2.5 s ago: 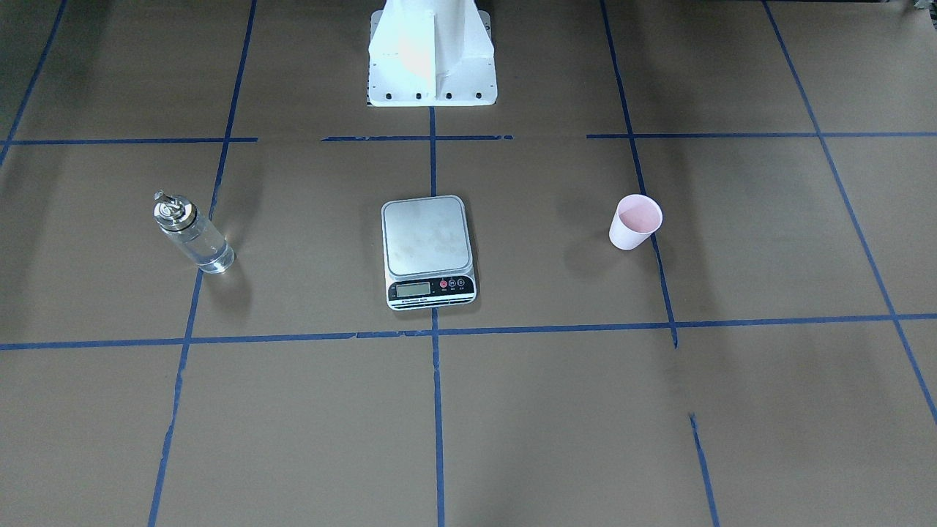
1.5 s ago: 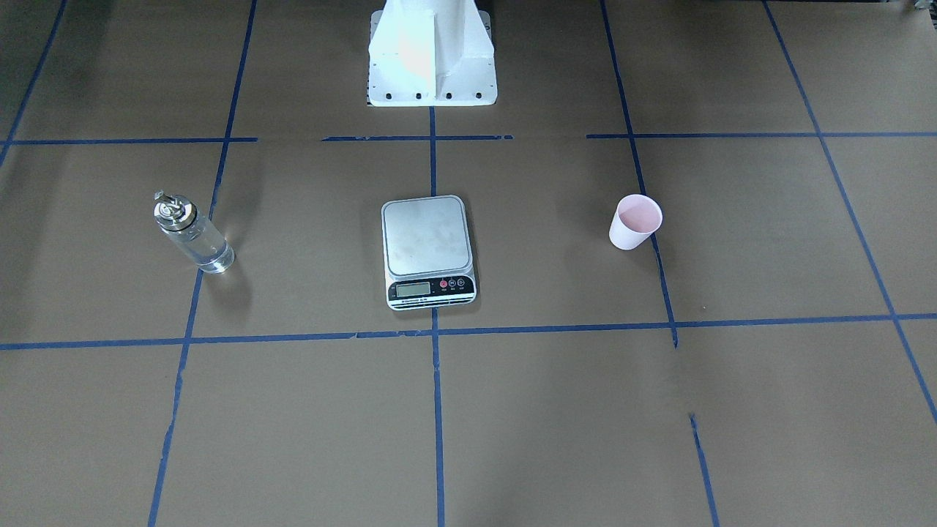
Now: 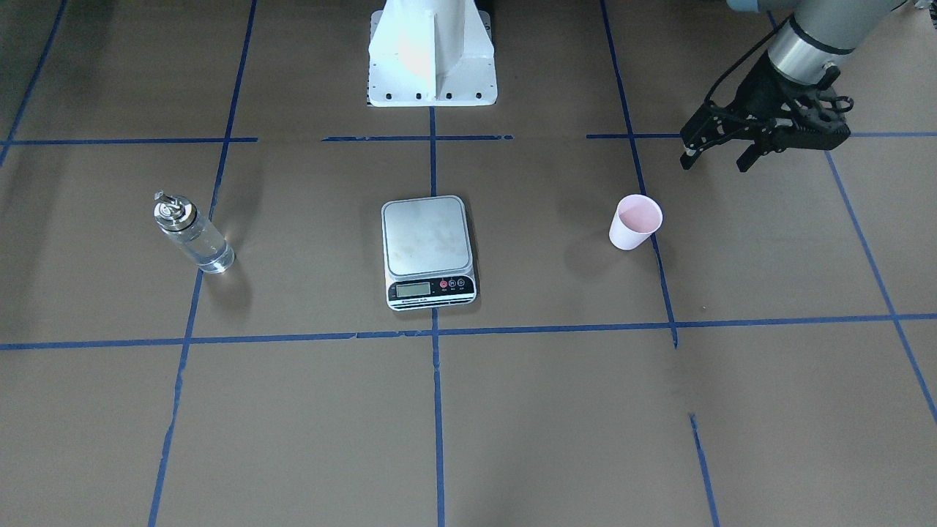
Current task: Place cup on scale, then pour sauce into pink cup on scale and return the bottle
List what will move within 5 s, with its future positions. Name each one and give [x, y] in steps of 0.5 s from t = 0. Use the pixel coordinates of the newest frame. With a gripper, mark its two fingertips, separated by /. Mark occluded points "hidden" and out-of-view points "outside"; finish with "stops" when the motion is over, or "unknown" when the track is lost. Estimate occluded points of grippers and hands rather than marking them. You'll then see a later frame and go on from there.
pink cup: [635, 222] [635, 222] [635, 222] [634, 217] [632, 208] [625, 197] [565, 166] [506, 189] [448, 214] [433, 222] [430, 226]
robot's left gripper: [739, 168]/[686, 165] [713, 192]/[665, 198] [691, 201]/[646, 208] [677, 214]/[633, 221] [661, 218]/[637, 221] [646, 197]/[644, 197] [588, 161]/[586, 162] [489, 188]/[488, 189] [458, 204]/[456, 205] [447, 212]/[446, 213] [448, 214]/[444, 217]

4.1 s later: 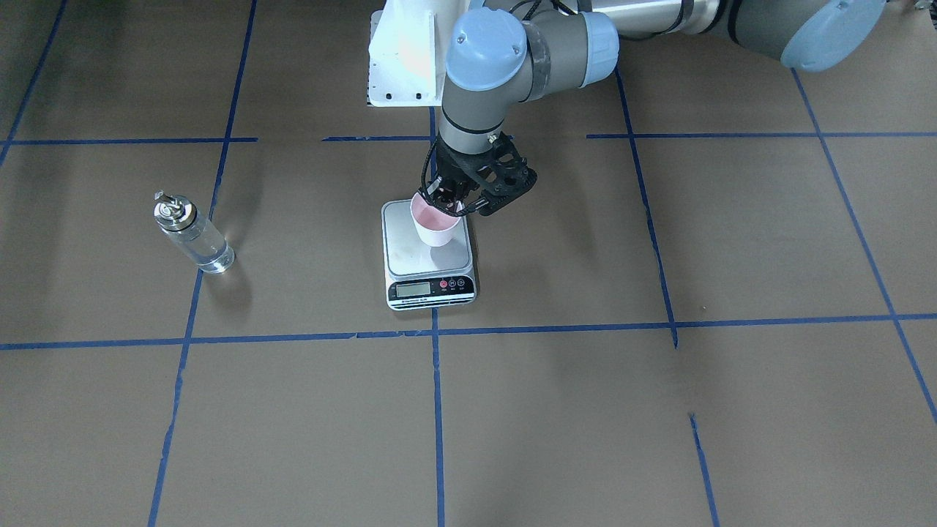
robot's left gripper: [455, 206]/[453, 207] [446, 213]/[445, 214] [451, 212]/[441, 217] [480, 168]/[434, 185] [559, 124]/[500, 140] [653, 122]/[589, 135] [719, 133]/[651, 144] [778, 142]/[706, 151] [870, 152]/[787, 152] outside/[919, 145] outside
robot's right gripper: outside outside outside outside outside [61, 94]/outside [152, 70]/[88, 78] [193, 98]/[133, 103] [195, 144]/[138, 151] [198, 175]/[142, 182] [210, 192]/[154, 199]

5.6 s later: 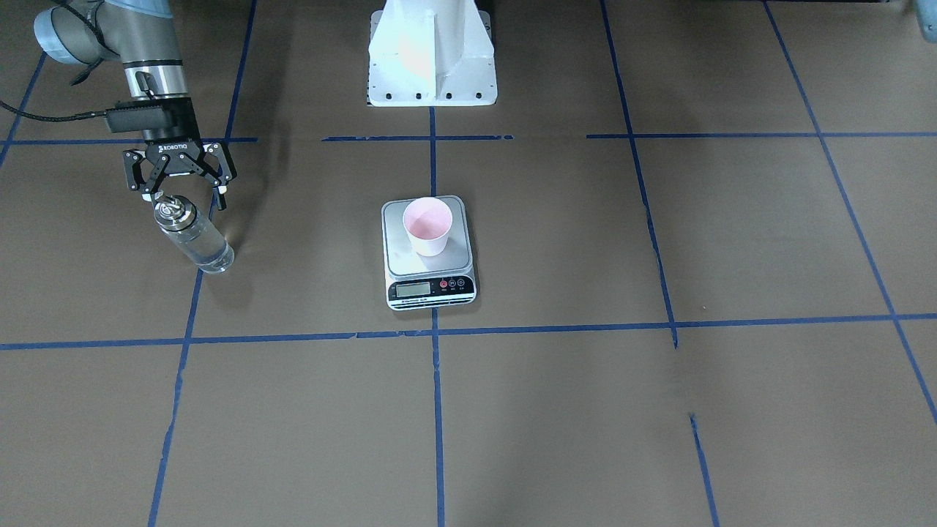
clear bottle with metal spout: [195, 234] [195, 234] [195, 234] [195, 234] [195, 234] [194, 236] [193, 238] [208, 236] [235, 226] [259, 218] [278, 213]
robot's right gripper: [221, 209]/[165, 216] [223, 220]/[166, 225] [227, 230]/[171, 237] [223, 237]/[166, 244] [226, 240]/[169, 247] [227, 248]/[178, 254] [220, 253]/[177, 260] [246, 257]/[198, 261] [277, 244]/[227, 249] [270, 237]/[222, 234] [303, 226]/[265, 219]

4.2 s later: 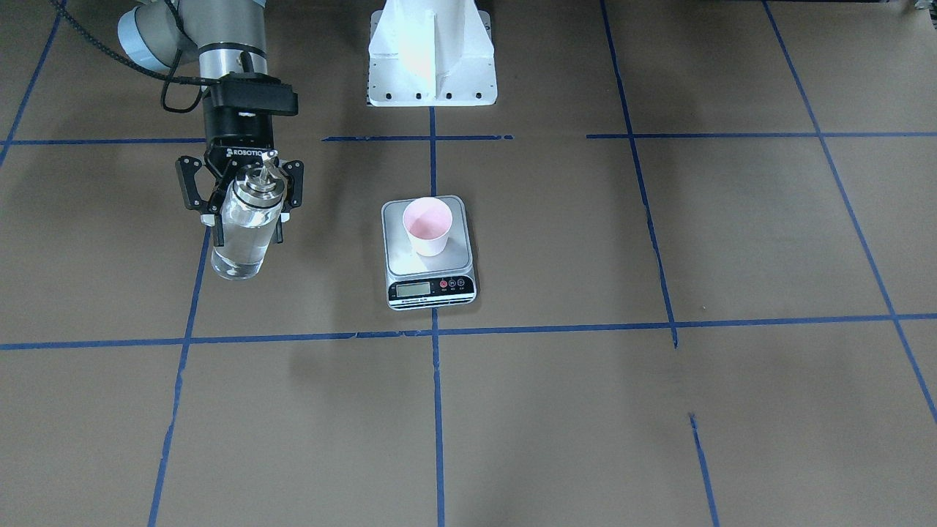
clear bottle with metal spout: [249, 221] [268, 216] [287, 210] [303, 209] [308, 219] [314, 229] stops
robot's right gripper: [275, 241]/[224, 244] [279, 234]/[236, 229] [316, 221]/[283, 213] [314, 229]/[287, 217] [316, 242]/[296, 229] [322, 249]/[307, 235] [318, 253]/[311, 236] [314, 252]/[314, 235] [310, 247]/[318, 228] stops

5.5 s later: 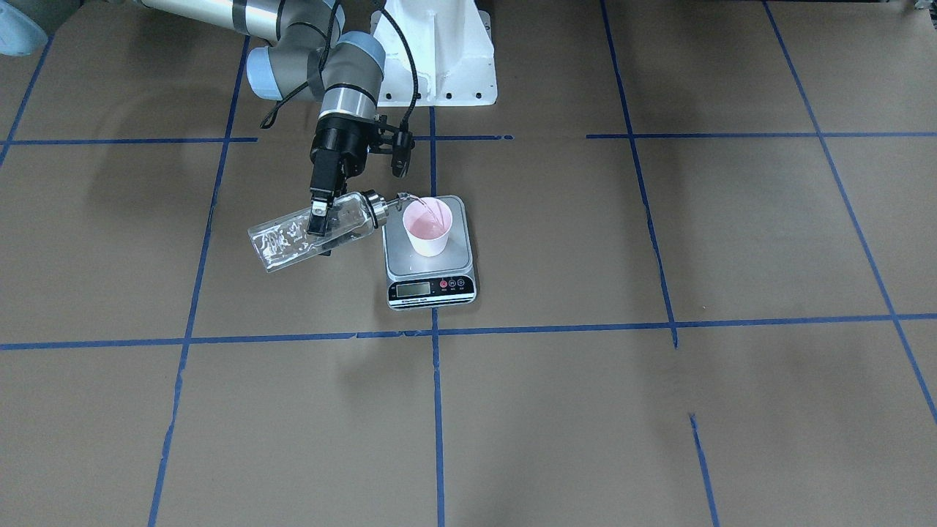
clear bottle with metal spout: [319, 230] [327, 230] [335, 230] [325, 223] [287, 219] [234, 229] [182, 238] [176, 242] stops
robot's right gripper: [321, 251]/[316, 233] [328, 254]/[313, 237] [345, 252]/[317, 240] [355, 243]/[314, 238] [310, 234]/[265, 235] [249, 243]/[204, 243] [205, 259]/[161, 256] [202, 265]/[163, 261] stops

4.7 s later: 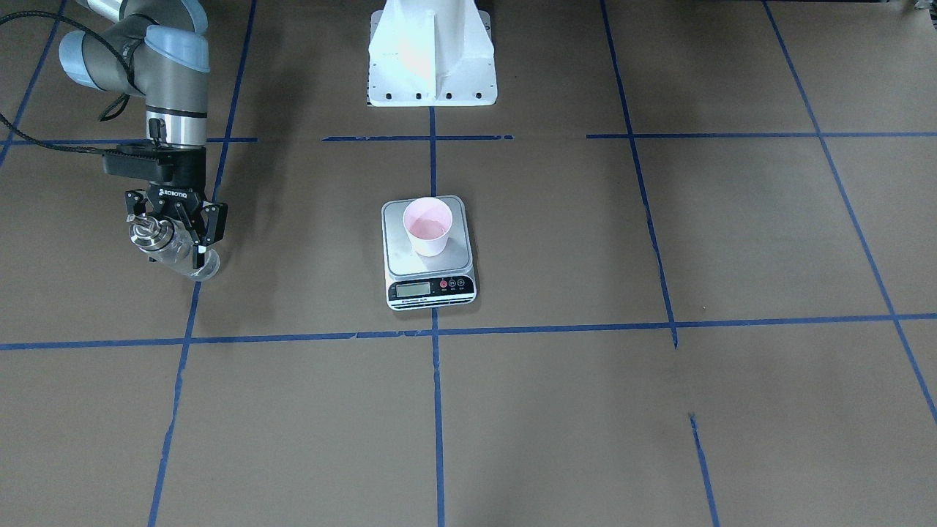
robot's right gripper: [196, 266]/[158, 260] [200, 265]/[162, 259] [199, 265]/[161, 259] [205, 262]/[153, 254] [206, 258]/[151, 250] [218, 244]/[165, 238] [233, 211]/[182, 202] [256, 152]/[204, 142] [266, 83]/[214, 75] [240, 53]/[178, 47] [103, 91]/[25, 94]

